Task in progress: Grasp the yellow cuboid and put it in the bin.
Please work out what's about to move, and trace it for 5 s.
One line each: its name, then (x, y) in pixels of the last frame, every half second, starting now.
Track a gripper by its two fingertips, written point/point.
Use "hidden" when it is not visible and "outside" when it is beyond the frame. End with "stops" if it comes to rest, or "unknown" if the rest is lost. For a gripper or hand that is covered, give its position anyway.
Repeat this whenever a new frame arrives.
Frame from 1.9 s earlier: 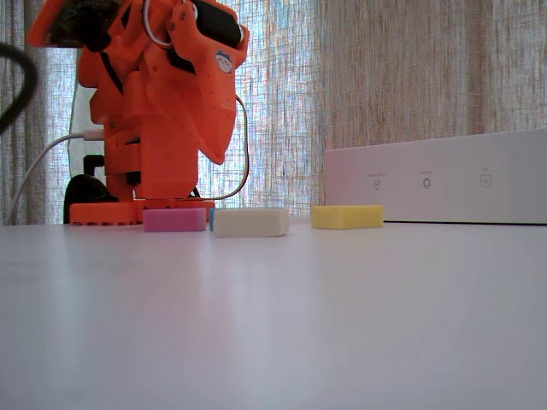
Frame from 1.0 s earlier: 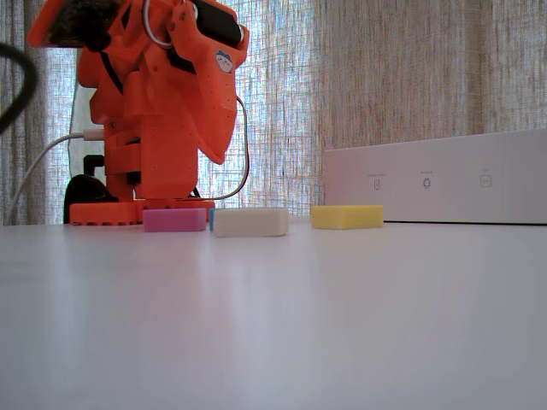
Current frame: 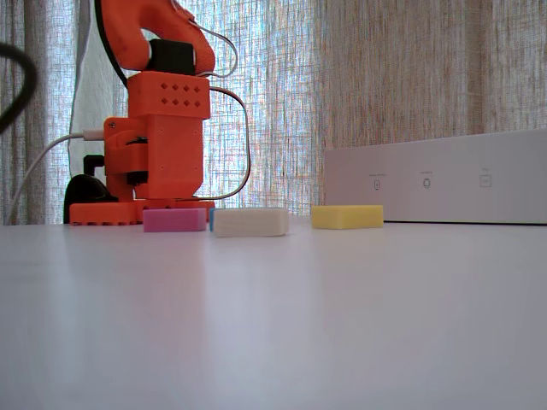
yellow cuboid: (347, 217) (347, 217) (347, 217) (347, 217) (347, 217) (336, 216) (329, 216) hidden hidden hidden hidden
orange robot gripper: outside (268, 81)/(379, 26) (271, 169)/(392, 139) (287, 205)/(400, 188) (297, 226)/(403, 225) (308, 224)/(373, 226) (314, 222)/(355, 226) outside outside (441, 121)/(507, 77) outside

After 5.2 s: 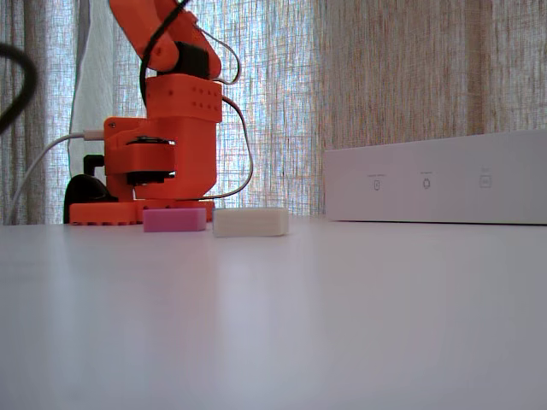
orange robot gripper: outside outside (238, 98)/(269, 42) (225, 160)/(230, 158) stops

